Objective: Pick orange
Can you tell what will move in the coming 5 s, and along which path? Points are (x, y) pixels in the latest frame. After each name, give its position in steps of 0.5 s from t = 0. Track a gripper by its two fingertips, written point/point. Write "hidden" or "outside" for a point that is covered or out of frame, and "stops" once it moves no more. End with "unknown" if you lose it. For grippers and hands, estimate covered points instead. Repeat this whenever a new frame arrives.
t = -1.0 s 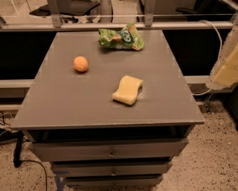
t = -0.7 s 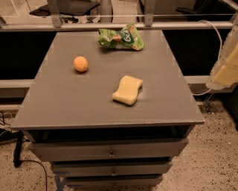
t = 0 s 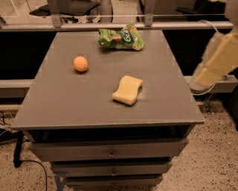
orange: (81, 64) (81, 64) (81, 64) (81, 64) (81, 64) (81, 64) (81, 64) (81, 64) (80, 63) (81, 62) (79, 54)
robot gripper: (194, 86)/(211, 1) (152, 90)/(169, 23) (121, 87)/(141, 35) (111, 82)/(133, 39) (107, 82)/(130, 41) (96, 80)/(118, 44) (85, 79)/(106, 47) (77, 76)/(94, 50) (73, 69)/(83, 55) (74, 66)/(82, 55) (72, 58)/(80, 47)

